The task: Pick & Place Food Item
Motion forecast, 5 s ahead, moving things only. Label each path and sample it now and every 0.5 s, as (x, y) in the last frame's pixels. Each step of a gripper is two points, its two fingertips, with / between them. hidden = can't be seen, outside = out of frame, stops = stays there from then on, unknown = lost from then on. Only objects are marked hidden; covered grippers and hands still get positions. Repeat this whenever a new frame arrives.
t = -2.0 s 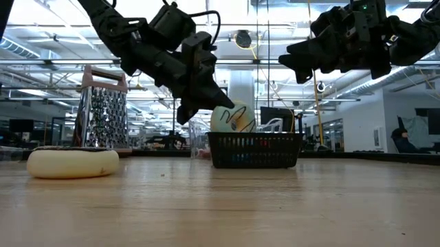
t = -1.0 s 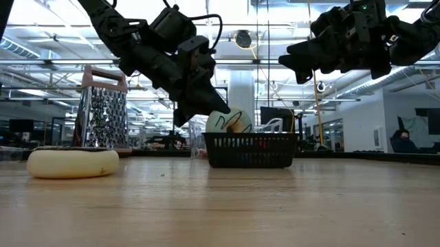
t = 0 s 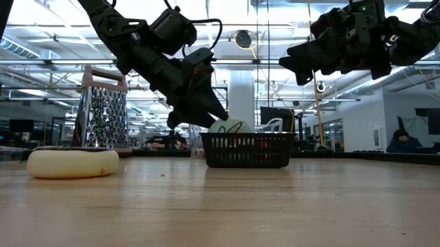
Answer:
chocolate frosted donut: (73, 163) (73, 163) (73, 163) (73, 163) (73, 163) (83, 157) (172, 95) (212, 66) (220, 65) (221, 72) (228, 75)
robot's left gripper: (221, 127)/(227, 117) (212, 118)/(219, 105) (199, 100)/(201, 85) (96, 148)/(94, 142) (86, 155)/(89, 152) (85, 172)/(86, 171) (172, 120)/(172, 119) (228, 44)/(229, 43) (221, 68)/(222, 69) (221, 67)/(222, 68) (218, 66)/(226, 65)
robot's right gripper: (286, 51)/(278, 60) (286, 51)/(278, 59) (286, 52)/(278, 60) (286, 52)/(278, 60) (286, 52)/(278, 60) (286, 52)/(278, 61) (286, 37)/(278, 48) (269, 52)/(266, 59) (226, 47)/(232, 66) (221, 68)/(228, 82) (224, 71)/(226, 75)

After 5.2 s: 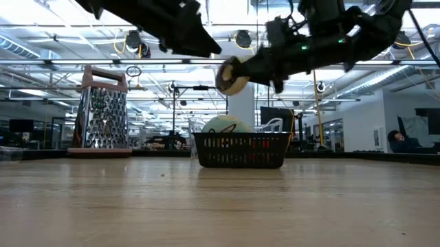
chocolate frosted donut: (232, 75) (270, 105) (269, 110) (268, 122) (266, 125) (266, 131) stops
robot's left gripper: (212, 54)/(222, 50) (199, 57)/(209, 53) (199, 59)/(210, 54) (199, 60)/(210, 55) (199, 61)/(210, 55) (198, 63)/(209, 58) (195, 63)/(205, 58) (135, 38)/(137, 29) (130, 66)/(126, 53) (119, 69)/(114, 55) (119, 67)/(112, 54)
robot's right gripper: (231, 71)/(232, 74) (269, 99)/(270, 101) (270, 111)/(271, 113) (268, 119)/(269, 121) (267, 115)/(270, 124) (266, 114)/(269, 124) (268, 92)/(270, 102) (323, 44)/(318, 53) (348, 48)/(343, 58) (343, 56)/(339, 65) (339, 73)/(336, 80)

